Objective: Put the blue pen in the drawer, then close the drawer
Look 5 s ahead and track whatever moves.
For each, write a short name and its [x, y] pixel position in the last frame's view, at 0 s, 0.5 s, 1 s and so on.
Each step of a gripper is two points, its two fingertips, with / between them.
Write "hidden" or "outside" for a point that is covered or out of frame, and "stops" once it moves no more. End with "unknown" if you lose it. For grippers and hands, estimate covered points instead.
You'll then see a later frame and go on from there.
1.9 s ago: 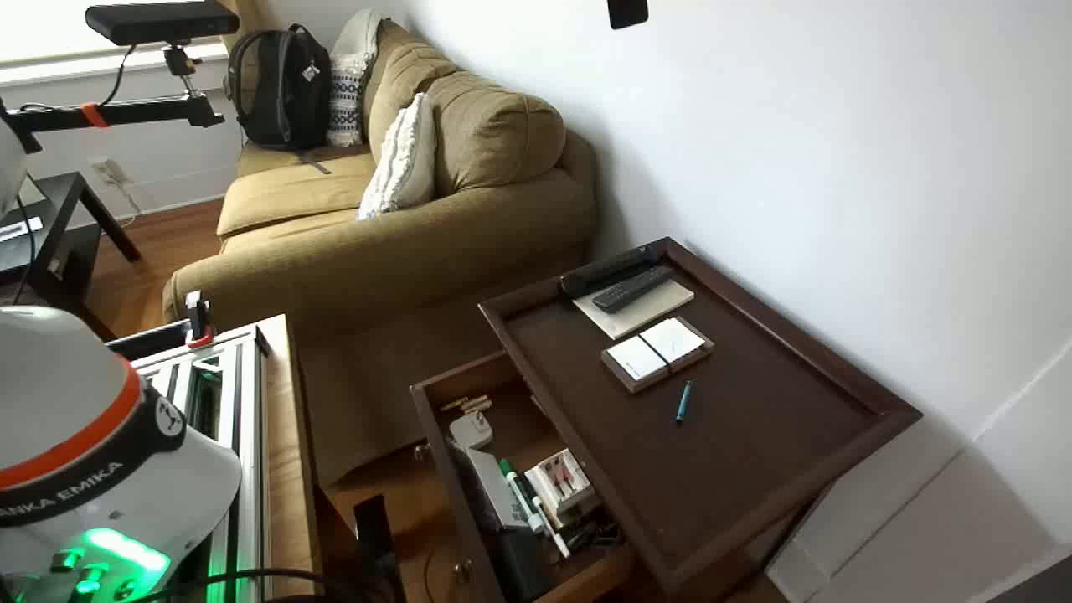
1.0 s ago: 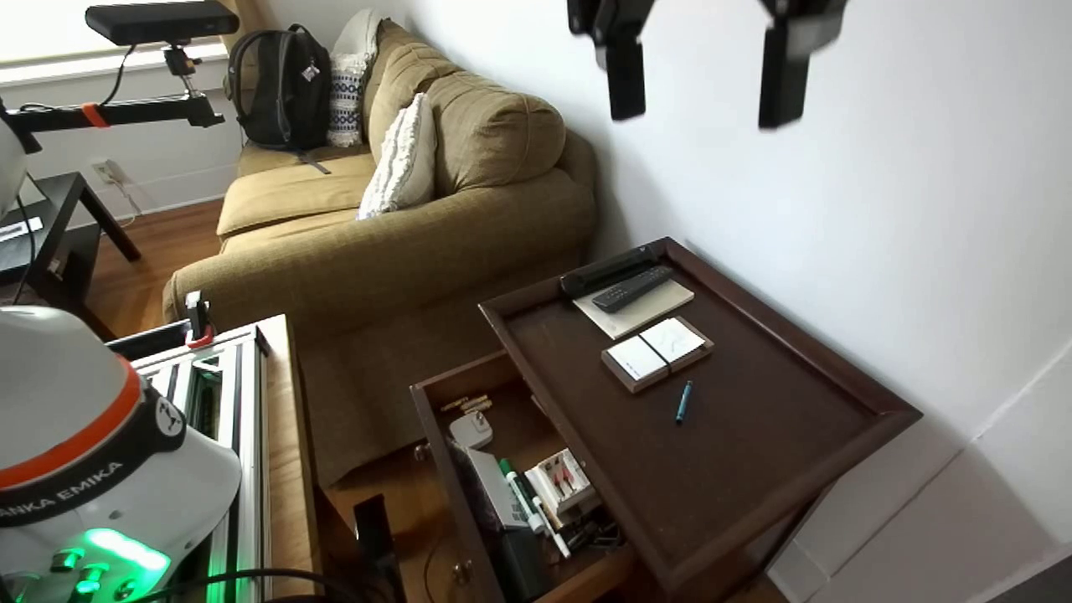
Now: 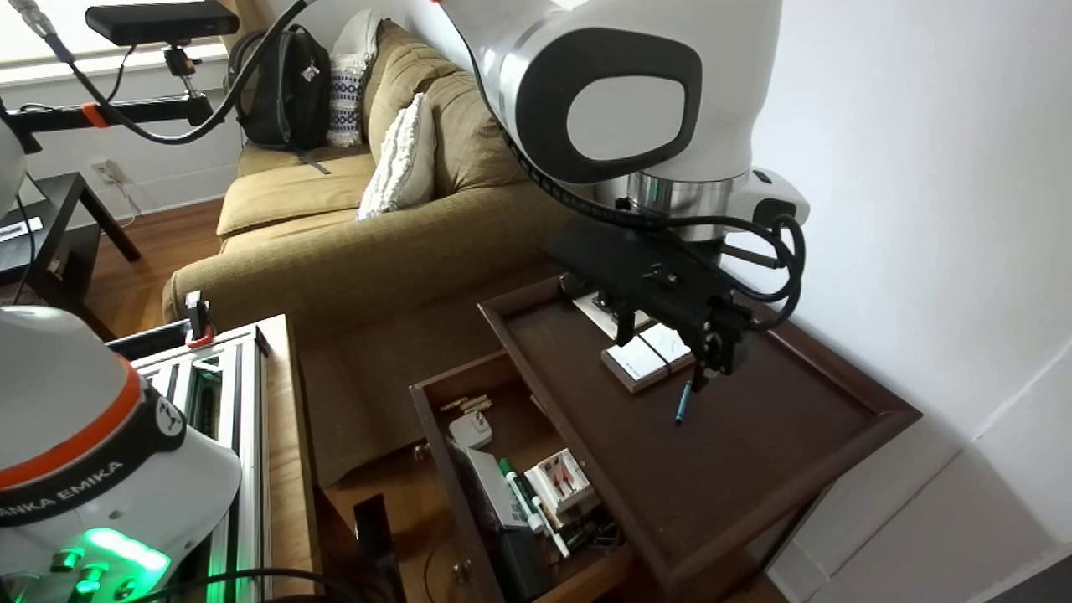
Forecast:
blue pen: [683, 402] [683, 402] [683, 402] [683, 402] [683, 402] [683, 402] [693, 396] [692, 369] [674, 360] [662, 362] [608, 350]
gripper: [697, 385]/[627, 345] [702, 392]/[632, 351] [716, 427]/[650, 389] [732, 401]/[668, 374] [732, 400]/[670, 378] [712, 408]/[677, 395] [698, 400]/[692, 397] [705, 373]/[698, 370] [677, 367]/[671, 363] [674, 368]/[668, 363] [615, 352]/[612, 347]

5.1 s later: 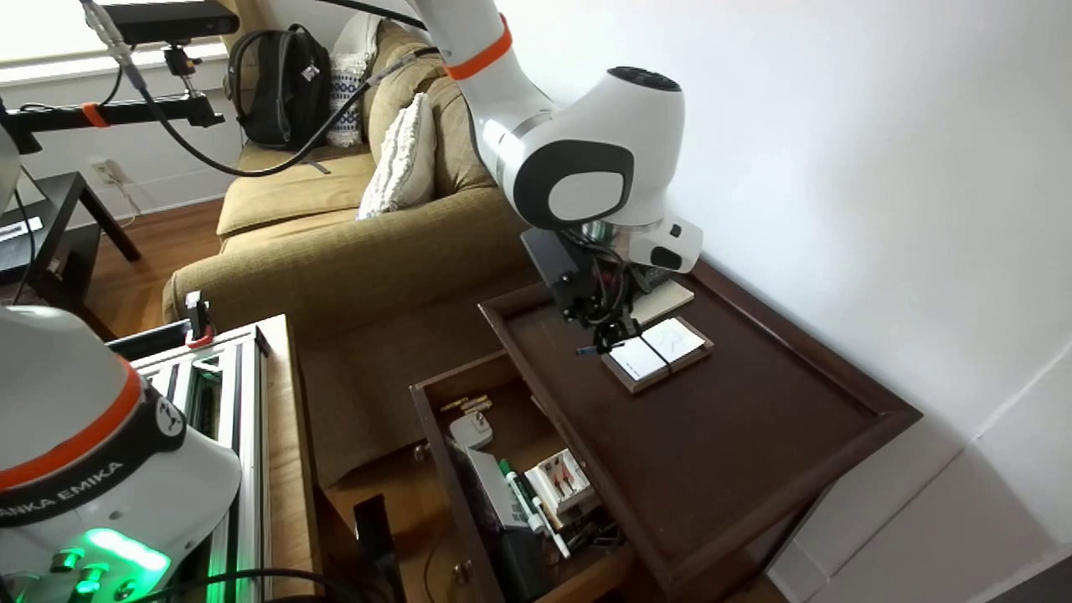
blue pen: [600, 348] [570, 377] [549, 398] [524, 426] [508, 458] [518, 476] [528, 484] stops
gripper: [606, 351]/[603, 346] [573, 377]/[573, 371] [547, 399]/[549, 394] [524, 430]/[528, 424] [504, 458]/[509, 453] [515, 475]/[519, 470] [508, 489]/[532, 457] [485, 479]/[508, 423] [493, 464]/[494, 408] [488, 442]/[473, 392] [454, 464]/[438, 410]

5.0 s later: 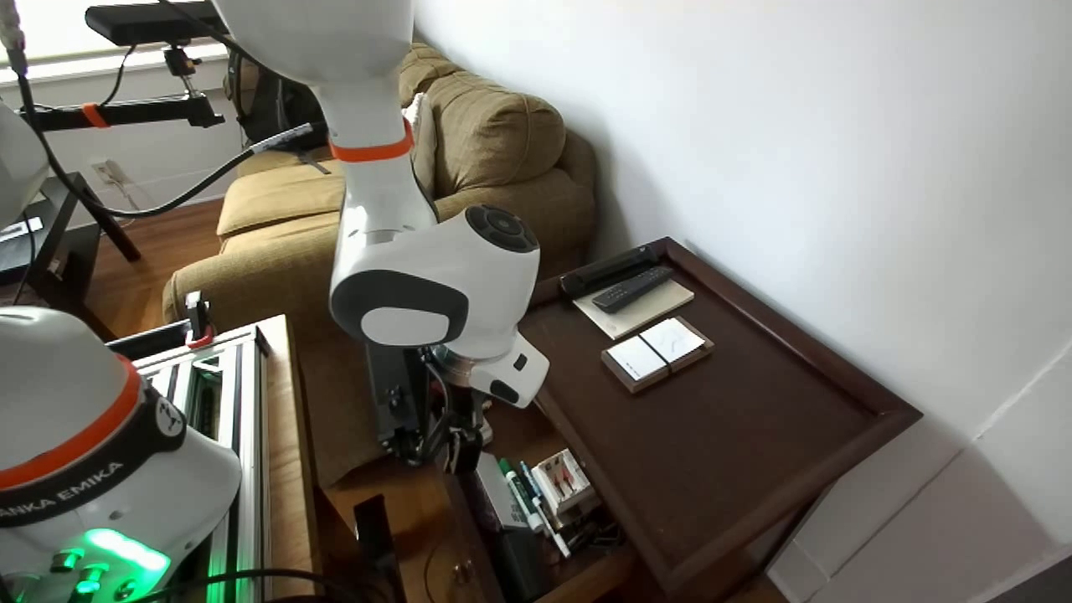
dark wooden drawer: [524, 477] [524, 477] [524, 477] [524, 477] [524, 477] [524, 477] [524, 477] [529, 477] [534, 476] [571, 457] [605, 439]
gripper: [454, 464]/[438, 410] [416, 489]/[402, 429] [408, 495]/[391, 437] [404, 523]/[388, 463] [421, 536]/[405, 484] [439, 530]/[433, 513] [443, 527]/[442, 526] [455, 538]/[455, 537] [455, 536]/[455, 535] [502, 508]/[502, 507] [554, 477]/[553, 477]

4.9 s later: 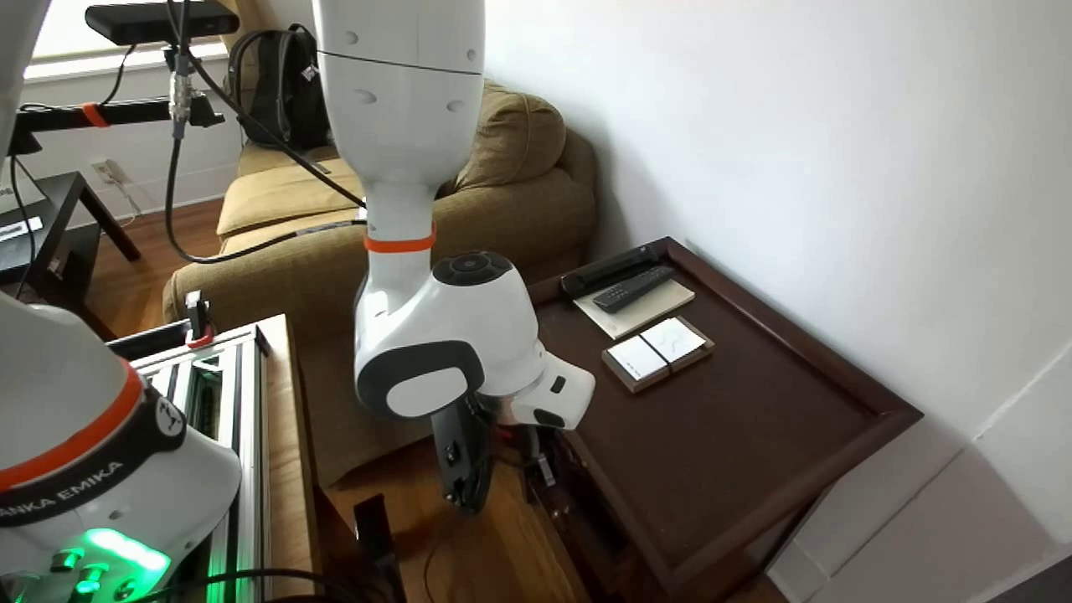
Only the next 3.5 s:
gripper: [548, 480]/[548, 480] [558, 475]/[558, 474] [561, 473]/[561, 472] [556, 459]/[555, 459] [555, 460]/[544, 432] [558, 443]/[536, 390] [559, 414]/[529, 365] [555, 381]/[520, 338]

